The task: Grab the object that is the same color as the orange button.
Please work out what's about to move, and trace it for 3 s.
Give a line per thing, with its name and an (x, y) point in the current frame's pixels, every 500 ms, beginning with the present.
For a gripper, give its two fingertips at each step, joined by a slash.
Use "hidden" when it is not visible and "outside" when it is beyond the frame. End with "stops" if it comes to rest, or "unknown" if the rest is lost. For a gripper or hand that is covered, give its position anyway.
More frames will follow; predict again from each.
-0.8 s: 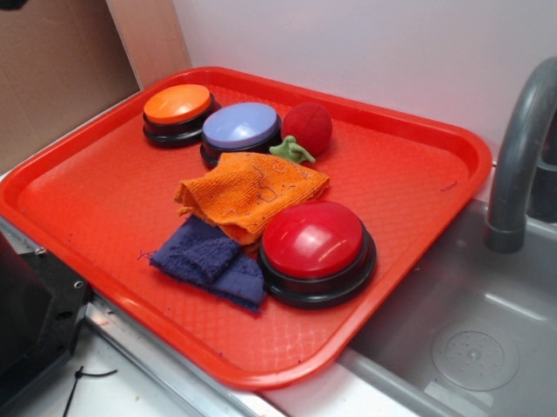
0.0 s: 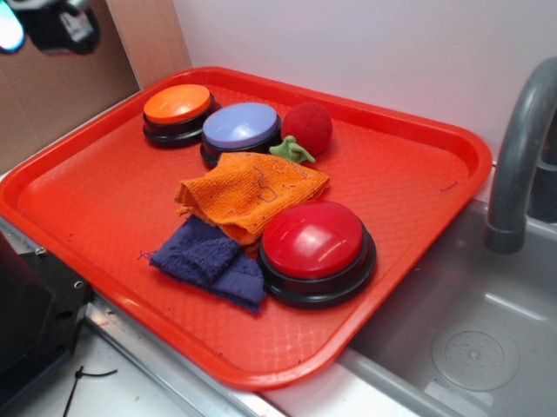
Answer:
orange cloth: (250, 195) (250, 195) (250, 196) (250, 197) (216, 166) (131, 91) (77, 56)
dark blue cloth: (209, 262) (209, 262) (209, 262) (208, 261) (200, 260) (184, 260) (184, 260)
robot's right gripper: (16, 40)/(76, 39) (123, 123)/(194, 110) (192, 179)/(259, 173) (222, 202)/(267, 201) (211, 172)/(234, 172) (128, 76)/(144, 79) (53, 34)/(67, 35)

